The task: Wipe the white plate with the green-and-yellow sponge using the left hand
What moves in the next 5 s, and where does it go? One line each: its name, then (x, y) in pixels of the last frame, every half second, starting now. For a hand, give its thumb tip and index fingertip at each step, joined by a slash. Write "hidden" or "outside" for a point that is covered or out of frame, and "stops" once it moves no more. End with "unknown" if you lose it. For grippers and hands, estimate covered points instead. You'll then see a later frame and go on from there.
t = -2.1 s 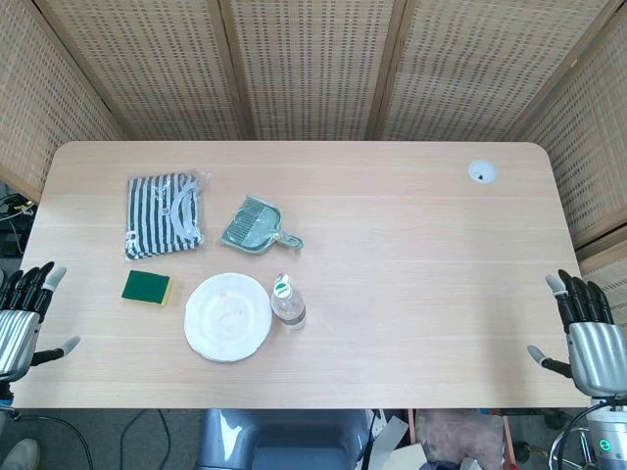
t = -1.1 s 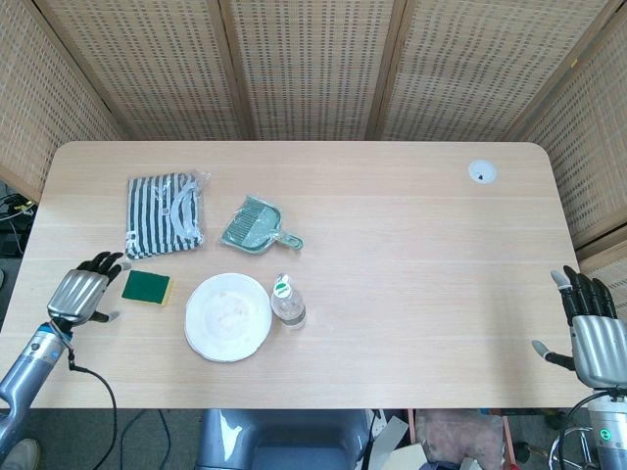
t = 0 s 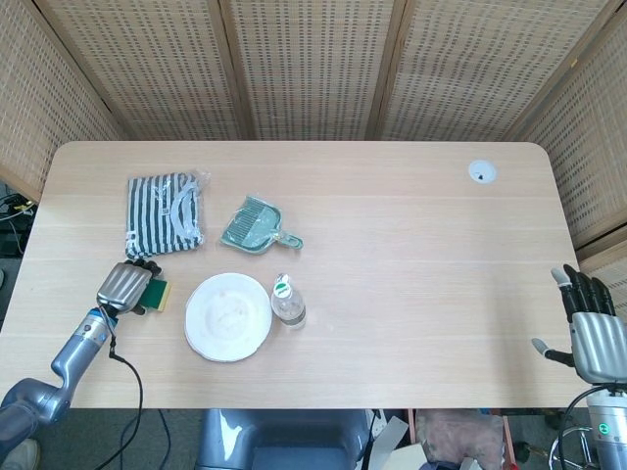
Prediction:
green-and-yellow sponge: (146, 292) (179, 293) (211, 296) (220, 298) (226, 299) (230, 298) (232, 300) (238, 294) (236, 289) (240, 289) (245, 288)
white plate: (228, 317) (228, 317) (228, 317) (229, 318) (231, 319) (233, 319) (232, 318) (232, 313) (231, 308) stops
left robot hand: (150, 309)/(162, 274) (180, 312)/(191, 276) (211, 314)/(220, 279) (221, 315)/(228, 281) (226, 317)/(233, 283) (230, 316)/(238, 282) (232, 318)/(240, 284) (239, 312)/(246, 277) (237, 307)/(244, 272) (242, 306)/(248, 272) (247, 305)/(253, 271)

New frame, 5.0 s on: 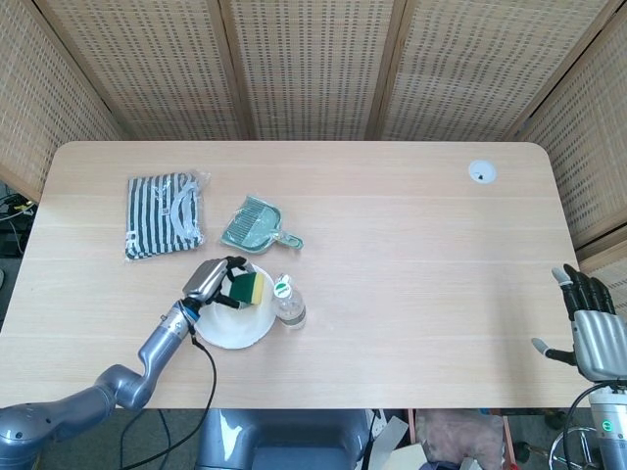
green-and-yellow sponge: (245, 288) (251, 290) (233, 304) (219, 300) (219, 304) (215, 310) (214, 317) (221, 315) (228, 311) (218, 298) (186, 276)
white plate: (234, 305) (233, 305) (214, 319) (213, 319) (214, 320) (217, 319) stops
left robot hand: (247, 305)/(253, 271) (253, 306)/(260, 273) (233, 320)/(244, 288) (219, 316)/(229, 283) (219, 321)/(231, 288) (212, 327)/(229, 296) (209, 332)/(230, 304) (216, 330)/(237, 302) (222, 325)/(244, 298) (214, 313)/(234, 284) (182, 292)/(200, 257)

